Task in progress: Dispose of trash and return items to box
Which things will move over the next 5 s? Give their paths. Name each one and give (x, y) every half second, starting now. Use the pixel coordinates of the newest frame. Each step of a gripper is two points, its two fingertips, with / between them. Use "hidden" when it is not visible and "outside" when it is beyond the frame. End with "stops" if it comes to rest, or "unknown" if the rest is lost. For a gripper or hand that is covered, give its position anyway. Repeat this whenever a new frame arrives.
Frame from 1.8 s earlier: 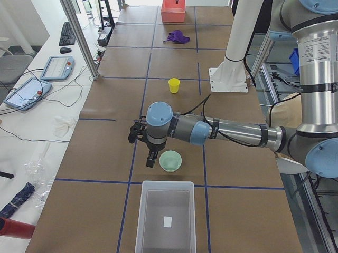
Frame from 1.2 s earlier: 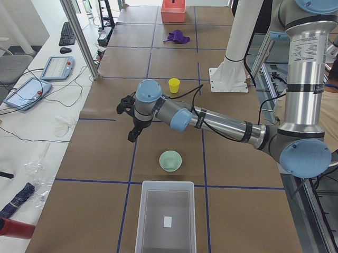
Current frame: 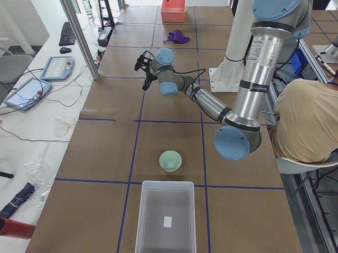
yellow cup: hidden hidden (171, 85) (164, 84) (157, 83) (146, 91) (149, 127) (152, 164) (159, 190) (172, 200) (179, 202)
left gripper: (144, 90)/(146, 88) (160, 90)/(162, 86) (168, 89)/(170, 84) (161, 87)/(163, 82) (154, 85)/(156, 81) (142, 92)/(143, 87) (141, 128)/(145, 124) (141, 163)/(147, 161) (146, 192)/(153, 190) (161, 207)/(166, 202) (171, 209)/(175, 203)

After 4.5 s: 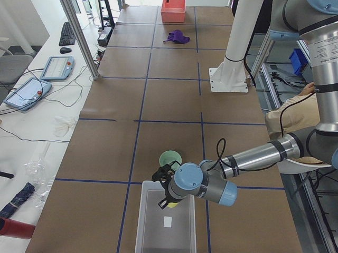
yellow cup: (172, 200) (179, 202) (180, 201) stops
purple cloth: (178, 37) (178, 37) (178, 37) (178, 37) (178, 37) (178, 37) (178, 37) (177, 29) (176, 17) (176, 6) (175, 5)
left gripper: (161, 207)/(166, 202) (171, 209)/(175, 203) (157, 198)/(161, 193) (141, 186)/(144, 182) (132, 179)/(135, 175) (126, 174)/(128, 170) (119, 169)/(122, 164) (118, 164)/(120, 160) (117, 161)/(120, 157) (117, 157)/(119, 153) (127, 159)/(129, 155)
right gripper: outside (167, 2)/(168, 2) (168, 4)/(169, 4) (168, 6)/(170, 6) (171, 13)/(173, 13) (174, 22)/(176, 22) (177, 31)/(179, 31) outside outside outside outside

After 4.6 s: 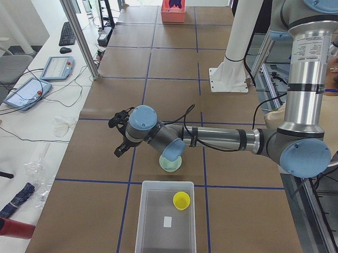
pale green bowl: (171, 161) (171, 161) (171, 161) (170, 161) (170, 160) (169, 160) hidden hidden hidden (165, 176) (160, 189)
purple cloth: (175, 3) (175, 6) (175, 9) stops
left gripper: (117, 156)/(119, 152) (130, 160)/(133, 156) (144, 164)/(147, 160) (155, 168)/(158, 163) (159, 170)/(161, 166) (162, 172)/(164, 167) (163, 164)/(166, 160) (163, 160)/(166, 156) (155, 173)/(159, 169) (149, 187)/(153, 182) (146, 202)/(150, 197)

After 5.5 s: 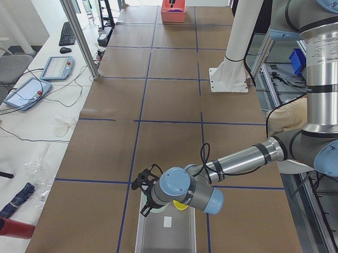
pale green bowl: (156, 201) (156, 207) stops
left gripper: (143, 216)/(147, 210) (142, 210)/(146, 205) (140, 190)/(143, 185) (142, 179)/(145, 175) (148, 184)/(151, 181) (151, 187)/(155, 184) (149, 189)/(153, 186) (147, 190)/(151, 187) stops

